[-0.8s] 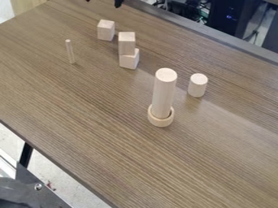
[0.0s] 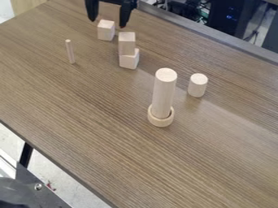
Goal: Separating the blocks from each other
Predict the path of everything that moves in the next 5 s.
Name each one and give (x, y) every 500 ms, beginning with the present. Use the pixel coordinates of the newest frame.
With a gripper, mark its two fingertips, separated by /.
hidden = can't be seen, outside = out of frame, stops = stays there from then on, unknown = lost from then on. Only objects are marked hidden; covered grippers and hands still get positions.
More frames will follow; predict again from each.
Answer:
wooden cube: (127, 43) (127, 43) (127, 43) (127, 43) (126, 43) (125, 43) (123, 34) (124, 16) (121, 11) (114, 11) (107, 11)
black robot gripper: (93, 21)/(122, 27) (98, 22)/(127, 28) (103, 26)/(133, 32) (106, 32)/(136, 39) (106, 37)/(136, 43) (107, 41)/(135, 47) (110, 36)/(131, 40) (110, 18)/(131, 20) (108, 13)/(128, 15) (101, 13)/(121, 15) (95, 13)/(114, 15)

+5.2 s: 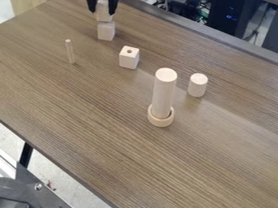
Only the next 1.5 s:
black robot gripper: (93, 13)/(112, 15) (91, 16)/(112, 19) (86, 17)/(114, 22) (88, 17)/(116, 20)

